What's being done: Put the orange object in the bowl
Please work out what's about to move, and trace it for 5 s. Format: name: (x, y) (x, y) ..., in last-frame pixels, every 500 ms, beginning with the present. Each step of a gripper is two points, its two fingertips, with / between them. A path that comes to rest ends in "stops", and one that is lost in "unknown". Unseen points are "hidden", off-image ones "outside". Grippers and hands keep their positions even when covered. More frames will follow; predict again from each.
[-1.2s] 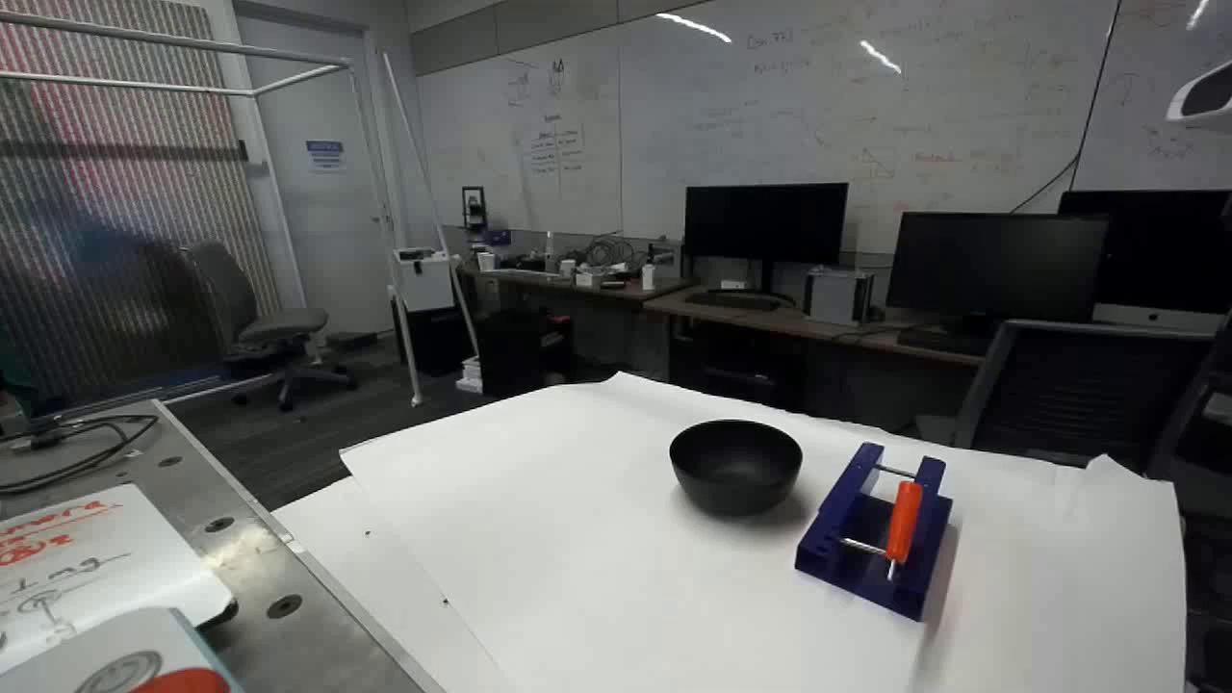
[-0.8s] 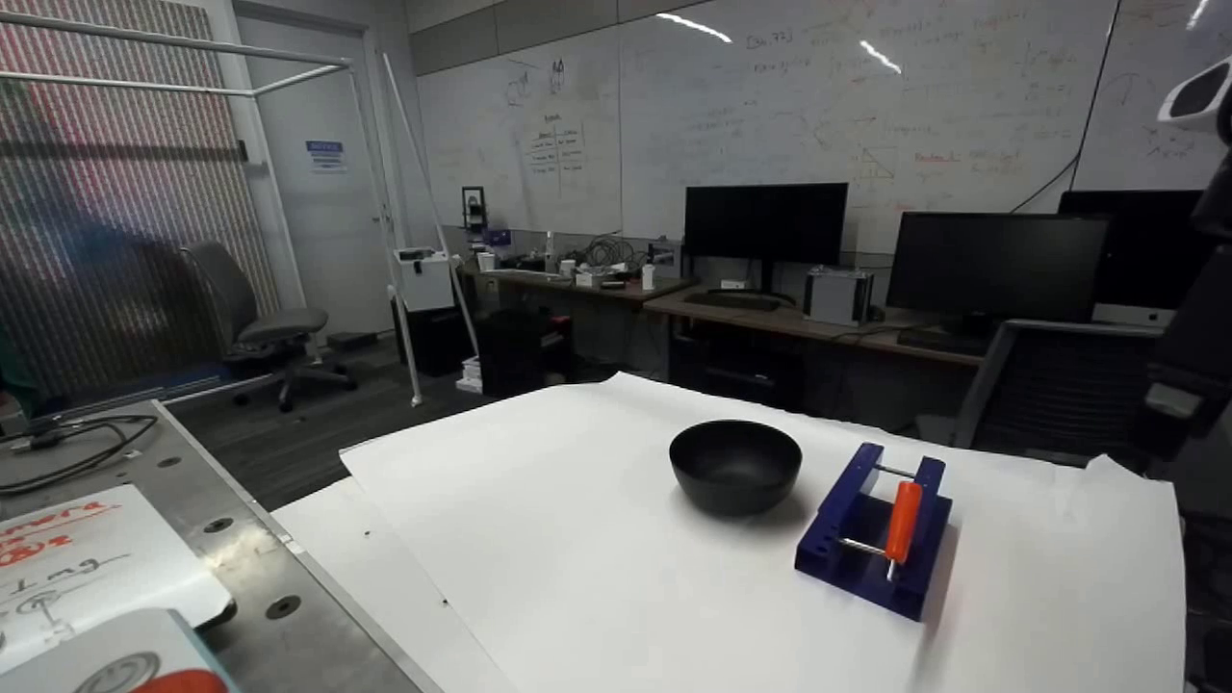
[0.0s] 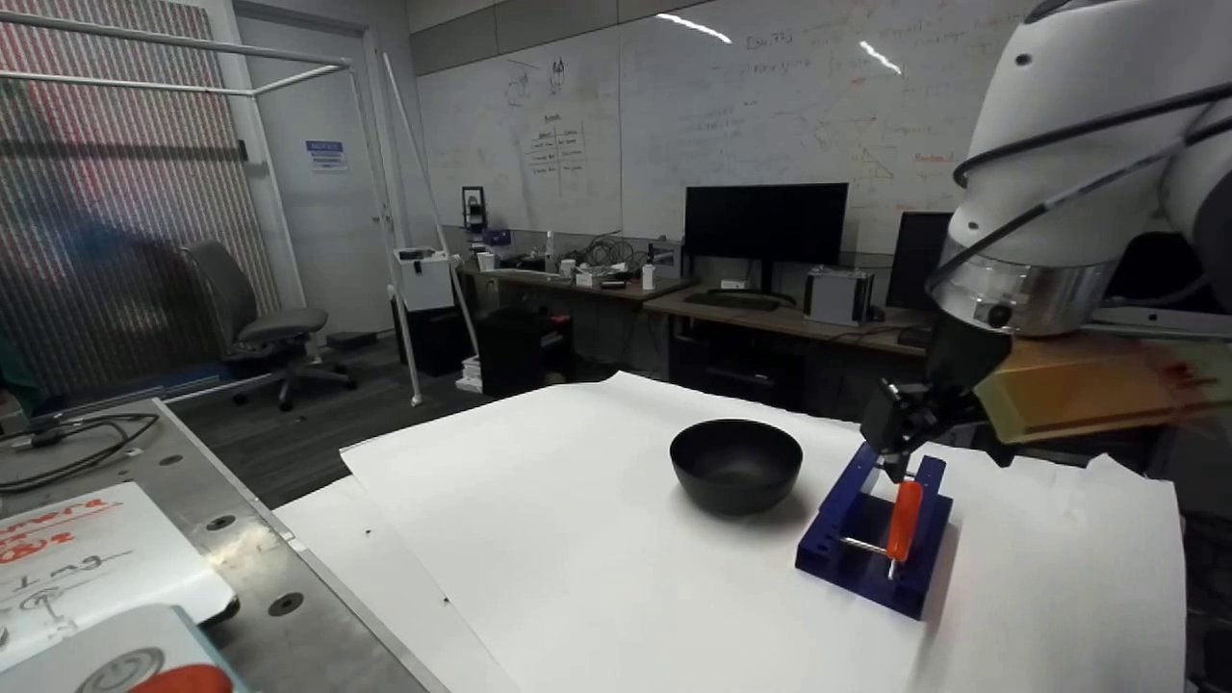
orange-handled screwdriver: (903, 526) (902, 527) (900, 522) (890, 479) (866, 358) (781, 340) (747, 395) (751, 458) (756, 488) (757, 501) (753, 502)
gripper: (990, 460)/(894, 476) (961, 507)/(876, 518) (905, 546)/(878, 549) (888, 504)/(876, 505) (871, 384)/(861, 385) (783, 359)/(774, 360) (743, 402)/(736, 403) (740, 439)/(733, 440) (753, 451)/(717, 458) (755, 437)/(687, 449) (762, 477)/(683, 488)

